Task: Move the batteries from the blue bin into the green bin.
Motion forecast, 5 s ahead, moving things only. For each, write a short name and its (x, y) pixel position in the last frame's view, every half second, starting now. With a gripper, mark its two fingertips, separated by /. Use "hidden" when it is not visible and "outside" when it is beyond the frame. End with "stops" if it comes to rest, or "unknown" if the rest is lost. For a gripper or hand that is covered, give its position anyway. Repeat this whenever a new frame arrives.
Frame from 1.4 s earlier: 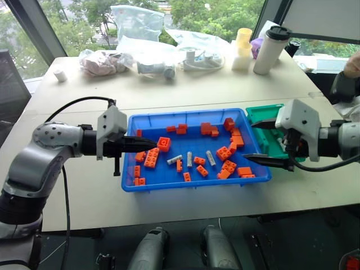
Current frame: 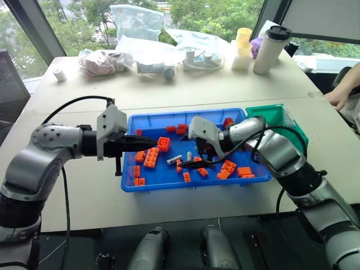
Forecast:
gray battery: (174, 159) (173, 159) (171, 156) (206, 145) (257, 145) hidden hidden hidden hidden hidden (266, 146)
gray battery: (189, 159) (189, 160) (188, 161) (193, 160) (193, 160) (193, 160) (193, 160) (192, 159) (214, 147) (277, 115) hidden
small orange brick: (179, 165) (178, 165) hidden hidden (190, 143) stops
left gripper: (157, 143)/(157, 145) (157, 143)/(156, 146) (159, 143)/(158, 145) (161, 142)/(161, 144) (163, 142)/(162, 144) (163, 141)/(163, 144) (163, 142)/(162, 144) (163, 142)/(162, 145) (163, 142)/(163, 145) (165, 143)/(164, 145) (166, 141)/(165, 143)
right gripper: (180, 140)/(178, 165) (175, 151)/(173, 169) (172, 154)/(172, 160) (210, 133)/(203, 143) (267, 115)/(251, 133) (215, 135)/(208, 157) (193, 149)/(188, 170) (191, 154)/(187, 167) (216, 145)/(214, 150) (281, 114)/(277, 120) (258, 108)/(244, 129)

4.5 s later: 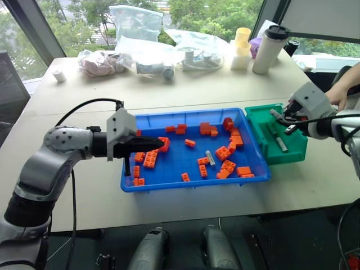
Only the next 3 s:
gray battery: (210, 158) (210, 158) (210, 158) (210, 158) (235, 147) (266, 133) hidden
right gripper: (281, 114)/(277, 120) (258, 108)/(244, 129) (217, 135)/(215, 160) (207, 147)/(213, 171) (235, 137)/(235, 158) (271, 122)/(261, 141) (275, 109)/(263, 131)

